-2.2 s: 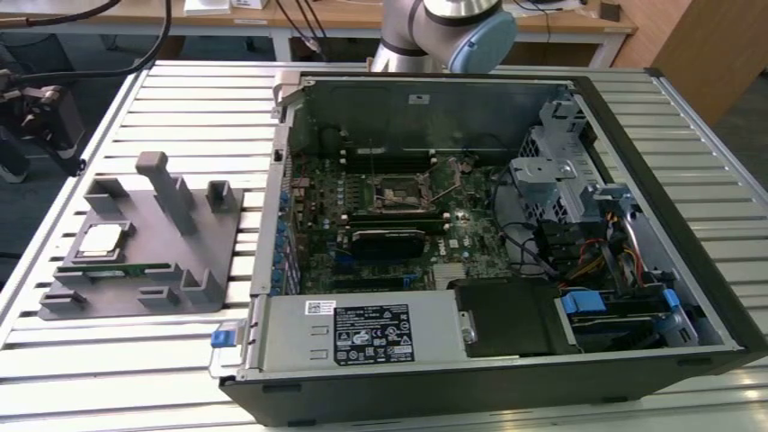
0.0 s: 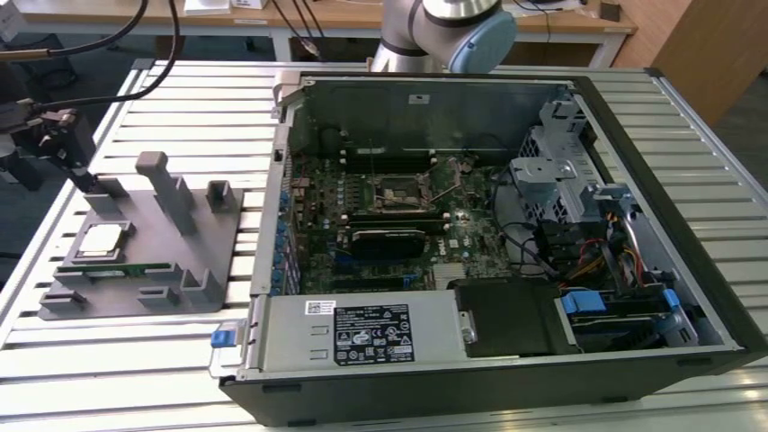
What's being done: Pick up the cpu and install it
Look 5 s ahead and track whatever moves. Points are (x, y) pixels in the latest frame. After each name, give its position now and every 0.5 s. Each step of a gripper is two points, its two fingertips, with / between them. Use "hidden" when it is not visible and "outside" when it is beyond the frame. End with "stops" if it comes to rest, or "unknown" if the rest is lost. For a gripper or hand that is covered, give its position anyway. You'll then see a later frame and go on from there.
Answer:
gripper: (97, 197)/(53, 198) (100, 202)/(57, 203) (102, 205)/(59, 206) (103, 209)/(60, 210) (104, 212)/(62, 213) (106, 215)/(64, 216) (108, 218)/(66, 218) (110, 220)/(68, 221) (113, 224)/(72, 225) (115, 228)/(74, 228) (117, 231)/(77, 232)

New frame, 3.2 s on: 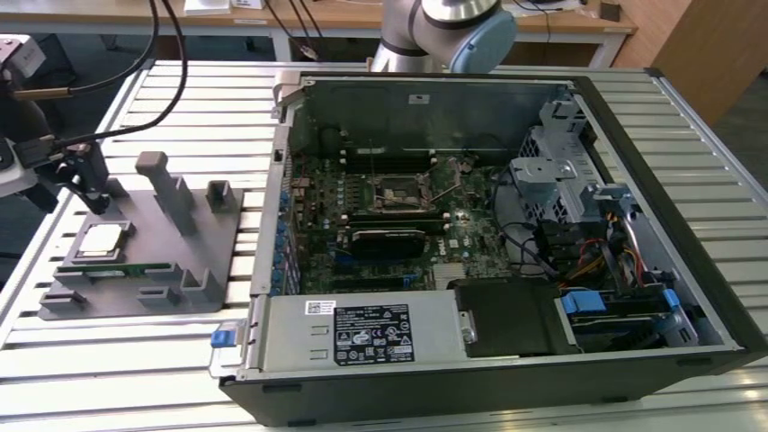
gripper: (109, 219)/(67, 219) (111, 222)/(70, 223) (114, 226)/(73, 226) (116, 229)/(75, 230) (118, 232)/(78, 233) (120, 236)/(80, 237) (121, 238)/(81, 240) (122, 239)/(82, 241) (123, 241)/(84, 242) (126, 244)/(87, 245) (128, 245)/(89, 247)

